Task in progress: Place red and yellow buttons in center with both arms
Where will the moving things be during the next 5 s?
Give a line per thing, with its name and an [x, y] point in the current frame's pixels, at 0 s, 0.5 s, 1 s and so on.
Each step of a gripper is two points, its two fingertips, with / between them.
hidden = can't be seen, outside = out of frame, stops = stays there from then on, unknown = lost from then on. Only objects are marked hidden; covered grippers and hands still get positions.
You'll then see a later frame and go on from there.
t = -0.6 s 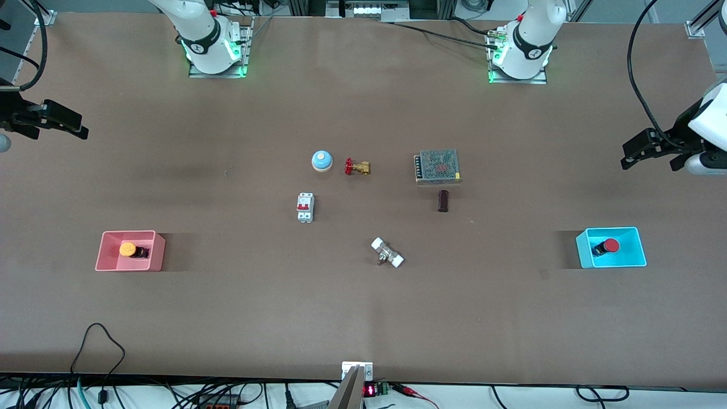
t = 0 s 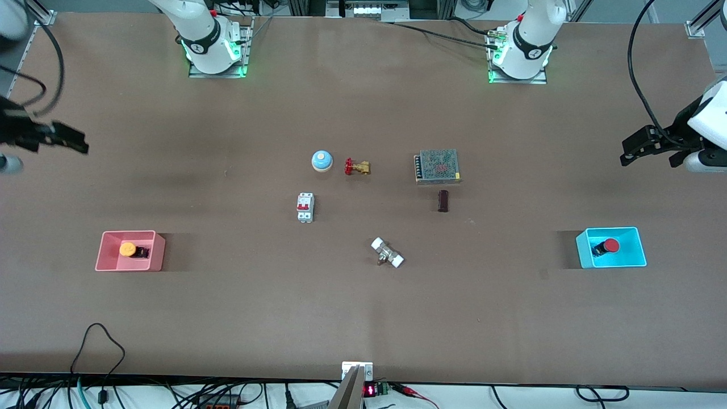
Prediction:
yellow push button: [133, 250] [133, 250] [133, 250] [133, 250] [133, 250] [133, 250] [133, 250] [127, 252] [118, 253] [149, 241] [204, 231]
red push button: [607, 247] [607, 247] [607, 247] [607, 247] [607, 247] [607, 247] [607, 248] [620, 251] [618, 243] [569, 239] [524, 234]
robot's left gripper: [623, 162]/[668, 164] [630, 186]/[673, 187] [627, 215]/[666, 217] [615, 235]/[650, 237] [601, 239]/[633, 241] [597, 242]/[623, 243] [601, 244]/[615, 245] [614, 247]/[628, 248] [614, 239]/[629, 240] [563, 234]/[577, 234] [515, 227]/[529, 226]
robot's right gripper: [38, 148]/[84, 150] [65, 210]/[104, 212] [89, 237]/[125, 237] [102, 244]/[136, 243] [106, 248]/[139, 248] [106, 249]/[139, 249] [111, 249]/[142, 250] [123, 251]/[136, 251] [114, 253]/[127, 252] [139, 238]/[154, 237] [201, 229]/[215, 228]

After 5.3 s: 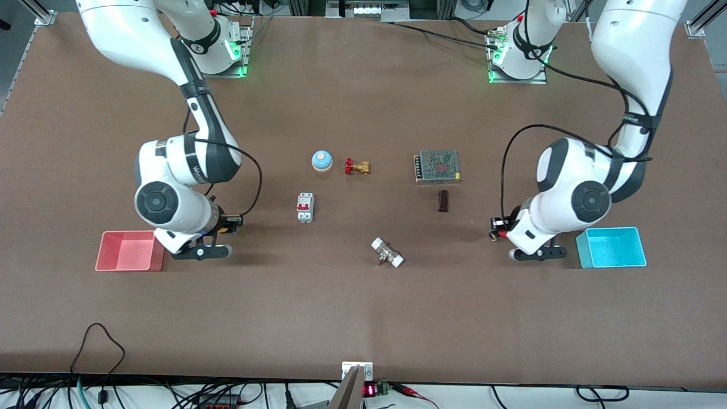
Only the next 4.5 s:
yellow push button: [228, 226] [246, 224] [253, 223] stops
red push button: [500, 233] [489, 235] stops
robot's left gripper: [494, 228]/[507, 227] [480, 230]/[493, 229] [478, 234]/[500, 232] [514, 242]/[542, 237] [543, 233]/[576, 229] [577, 215]/[615, 212] [598, 192]/[640, 191] [630, 163]/[677, 164] [633, 161]/[681, 162] [642, 149]/[692, 150]
robot's right gripper: [219, 225]/[233, 225] [248, 221]/[261, 221] [250, 222]/[264, 222] [229, 221]/[262, 223] [175, 204]/[213, 209] [85, 188]/[127, 192] [34, 163]/[80, 165] [35, 149]/[81, 150] stops

